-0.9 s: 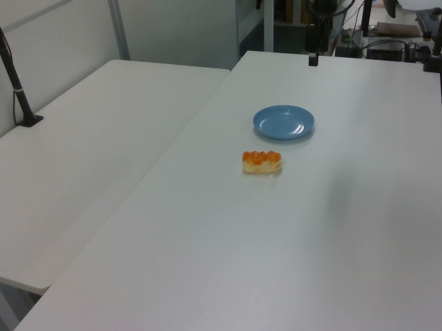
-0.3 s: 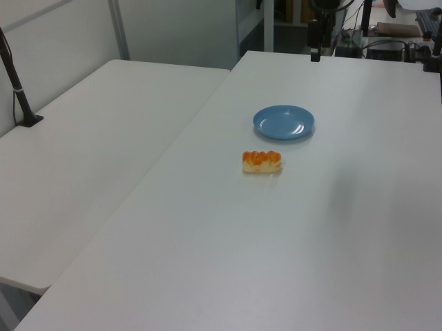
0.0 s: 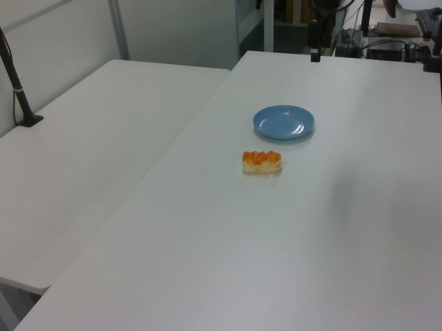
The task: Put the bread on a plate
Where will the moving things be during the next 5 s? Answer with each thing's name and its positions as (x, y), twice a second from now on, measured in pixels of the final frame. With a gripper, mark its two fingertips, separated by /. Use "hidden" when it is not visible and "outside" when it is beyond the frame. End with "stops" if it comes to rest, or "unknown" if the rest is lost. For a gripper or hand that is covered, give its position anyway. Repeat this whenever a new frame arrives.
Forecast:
bread loaf: (262, 162) (262, 162) (262, 162) (262, 162) (262, 162) (262, 162) (262, 163) (268, 134) (278, 119) (285, 115) (283, 121)
gripper: (326, 48)/(315, 61) (326, 49)/(316, 62) (318, 56)/(309, 70) (293, 84)/(287, 100) (265, 143)/(262, 161) (261, 150)/(258, 167) (262, 158)/(260, 170) (267, 130)/(264, 141) (283, 111)/(279, 121) (287, 112)/(282, 121) (286, 105)/(278, 119)

